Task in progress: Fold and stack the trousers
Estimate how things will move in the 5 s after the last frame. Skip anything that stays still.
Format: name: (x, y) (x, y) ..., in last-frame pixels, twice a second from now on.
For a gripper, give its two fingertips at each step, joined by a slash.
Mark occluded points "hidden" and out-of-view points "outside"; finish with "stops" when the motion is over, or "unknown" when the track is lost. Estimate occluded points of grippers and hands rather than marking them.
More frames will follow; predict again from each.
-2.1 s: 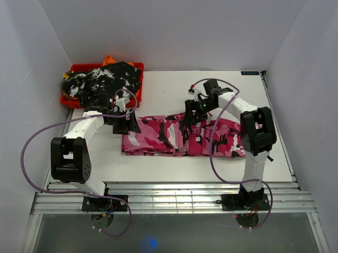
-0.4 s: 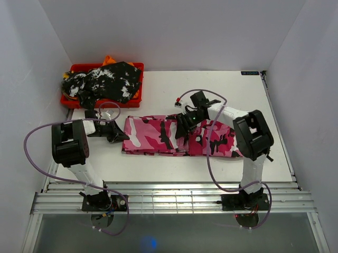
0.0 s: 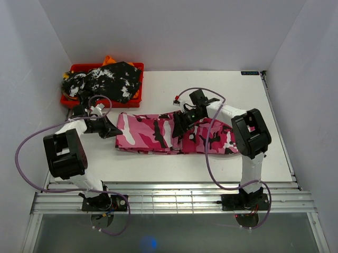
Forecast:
pink camouflage trousers: (177, 134) (160, 129) (160, 128) (173, 129) (178, 128) (182, 130) (184, 129) stops
robot's left gripper: (122, 133)/(122, 133) (108, 112)/(108, 112) (110, 106)/(110, 106) (145, 104)/(145, 104) (186, 111)/(186, 111) (202, 121)/(202, 121) (214, 124)/(214, 124) (214, 130)/(220, 129) (198, 118)/(210, 117) (165, 108)/(174, 109) (162, 125)/(169, 126)
robot's right gripper: (172, 136)/(178, 133) (224, 112)/(234, 112) (225, 131)/(234, 136) (218, 136)/(218, 136) (215, 136)/(215, 136) (214, 136)/(214, 136) (214, 137)/(214, 137) (214, 137)/(214, 137) (235, 122)/(241, 124) (212, 116)/(219, 116) (211, 121)/(214, 121)

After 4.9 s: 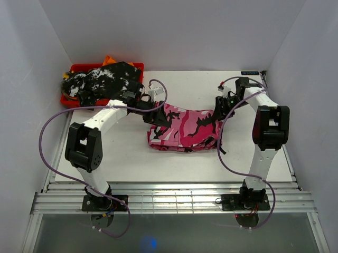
pink camouflage trousers: (185, 129) (187, 129) (191, 129) (193, 129) (193, 130) (193, 131) (195, 130) (196, 128) (197, 128) (204, 119) (218, 103)
robot's left gripper: (162, 125)/(169, 126) (162, 128)/(164, 128) (163, 137)/(164, 137) (168, 117)/(170, 117) (168, 142)/(170, 141) (171, 128)/(175, 127) (171, 120)/(175, 117) (162, 99)/(171, 99) (126, 99)/(142, 99) (119, 110)/(136, 109) (119, 109)/(135, 109)
robot's right gripper: (211, 120)/(216, 120) (219, 118)/(219, 118) (219, 131)/(220, 131) (218, 110)/(225, 107) (212, 146)/(215, 149) (221, 123)/(225, 122) (212, 123)/(216, 125) (221, 108)/(232, 103) (188, 133)/(201, 127) (197, 132)/(212, 131) (226, 104)/(240, 106)

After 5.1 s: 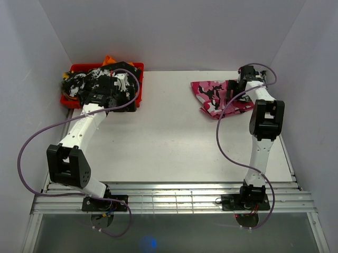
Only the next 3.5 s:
pink camouflage trousers: (222, 98) (223, 98) (224, 98) (231, 91) (239, 86) (241, 84) stops
robot's left gripper: (119, 108)/(135, 108) (122, 108)/(137, 109) (122, 109)/(137, 111) (120, 112)/(136, 114) (120, 114)/(136, 115) (121, 113)/(136, 114) (120, 107)/(135, 109) (125, 110)/(139, 112)
robot's right gripper: (228, 101)/(242, 103) (225, 98)/(237, 91) (224, 110)/(233, 102) (221, 101)/(234, 97) (230, 97)/(243, 92) (232, 95)/(245, 90) (233, 91)/(247, 87) (231, 102)/(244, 95)

